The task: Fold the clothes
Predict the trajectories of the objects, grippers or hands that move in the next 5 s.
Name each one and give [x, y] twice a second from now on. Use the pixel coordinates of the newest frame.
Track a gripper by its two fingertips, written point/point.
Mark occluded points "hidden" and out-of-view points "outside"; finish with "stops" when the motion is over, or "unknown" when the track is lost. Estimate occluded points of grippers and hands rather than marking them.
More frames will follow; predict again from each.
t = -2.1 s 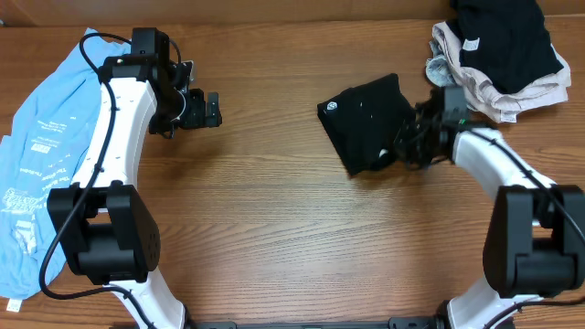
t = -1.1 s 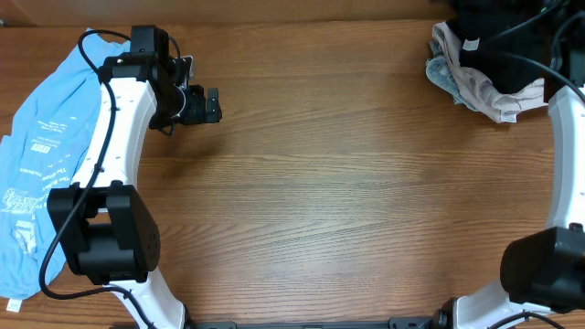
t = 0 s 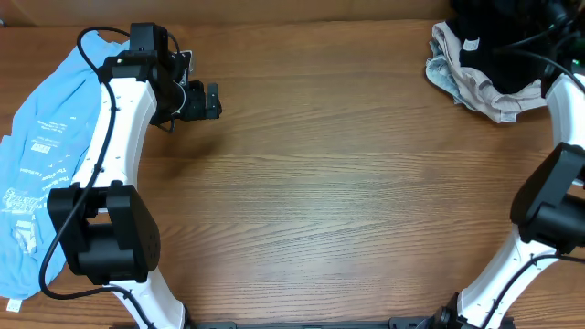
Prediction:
folded black garment: [498, 14] [506, 37] [509, 45] [508, 42] [509, 43] [509, 43] [509, 43] [509, 43] [509, 43] [508, 45] [508, 48]
robot's left gripper: [179, 114]/[220, 109] [179, 109]/[219, 103] [178, 108]/[219, 102] [178, 108]/[219, 102] [172, 105]/[214, 100] [165, 109]/[208, 105] [158, 111]/[202, 108] [161, 103]/[205, 98] [168, 108]/[211, 103] [168, 108]/[211, 103] [168, 117]/[211, 112]
robot's right gripper: outside [540, 51]/[550, 58] [526, 43]/[546, 56] [530, 12]/[530, 12] [539, 47]/[578, 69] [559, 45]/outside [540, 48]/[575, 74] [506, 46]/[539, 67] [516, 23]/[557, 41] outside/[560, 11] [490, 38]/[528, 50]

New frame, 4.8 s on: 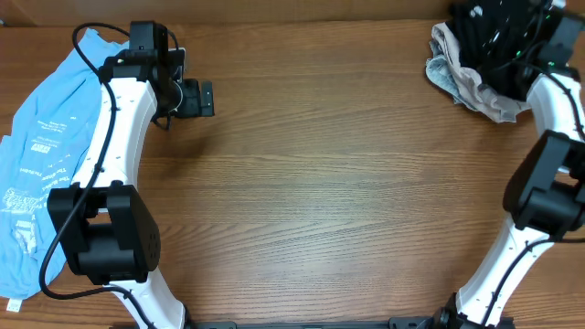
robot's left gripper: [168, 112]/[211, 107] [168, 117]/[211, 112] [166, 119]/[212, 115] [122, 115]/[185, 116] [117, 122]/[182, 123] [129, 115]/[189, 115] [145, 112]/[200, 111] [156, 115]/[207, 114] [163, 119]/[211, 118] stops
robot's right gripper: [490, 34]/[529, 46] [501, 30]/[542, 43] outside outside [538, 4]/outside [526, 24]/[583, 32] [512, 22]/[566, 22] [510, 11]/[564, 2] [491, 5]/[560, 1] [434, 136]/[483, 128] [415, 176]/[458, 171]

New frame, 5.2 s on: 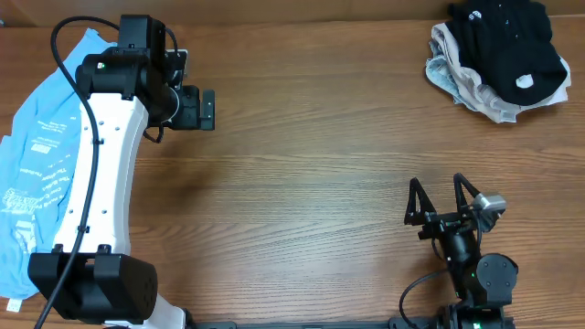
robot's left gripper: [163, 119]/[211, 118] [163, 119]/[211, 118] [163, 119]/[211, 118] [163, 119]/[211, 118] [163, 119]/[211, 118] [140, 71]/[196, 72] [137, 151]/[192, 154] [150, 178]/[202, 182] [154, 189]/[203, 192] stops

